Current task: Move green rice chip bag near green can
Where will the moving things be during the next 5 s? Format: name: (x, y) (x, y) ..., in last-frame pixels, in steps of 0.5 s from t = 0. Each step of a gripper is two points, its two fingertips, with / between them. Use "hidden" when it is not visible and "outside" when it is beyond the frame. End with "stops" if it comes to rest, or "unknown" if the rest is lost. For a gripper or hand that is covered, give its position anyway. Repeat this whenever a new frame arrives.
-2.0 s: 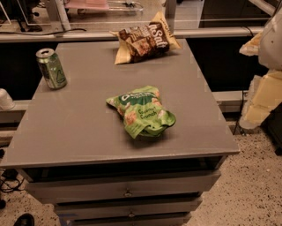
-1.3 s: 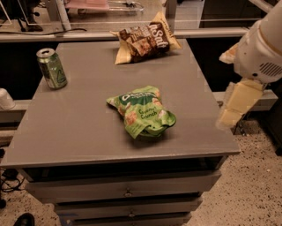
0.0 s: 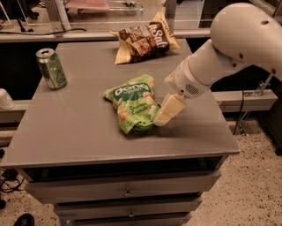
green rice chip bag: (133, 104) (125, 96) (122, 95) (121, 94) (119, 94) stops
robot gripper: (157, 122)/(165, 81) (153, 112)/(159, 93) (155, 102)/(157, 95) (153, 95)/(156, 91) (151, 89)/(153, 86) (149, 88)/(152, 84) (152, 89)/(155, 86) (150, 96)/(154, 83) (145, 113)/(155, 75) (147, 119)/(157, 72) (143, 120)/(152, 73)

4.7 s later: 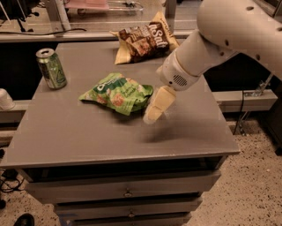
green rice chip bag: (118, 94) (117, 93) (115, 92) (113, 90) (110, 88) (109, 88) (105, 89) (97, 90) (93, 89) stops
robot gripper: (148, 121)/(157, 71) (140, 120)/(150, 73) (133, 120)/(142, 75) (124, 119)/(134, 77) (115, 117)/(126, 75) (108, 113)/(119, 71) (101, 113)/(112, 70) (92, 114)/(104, 70) (91, 114)/(102, 70) (100, 114)/(110, 70) (122, 107)/(130, 64)

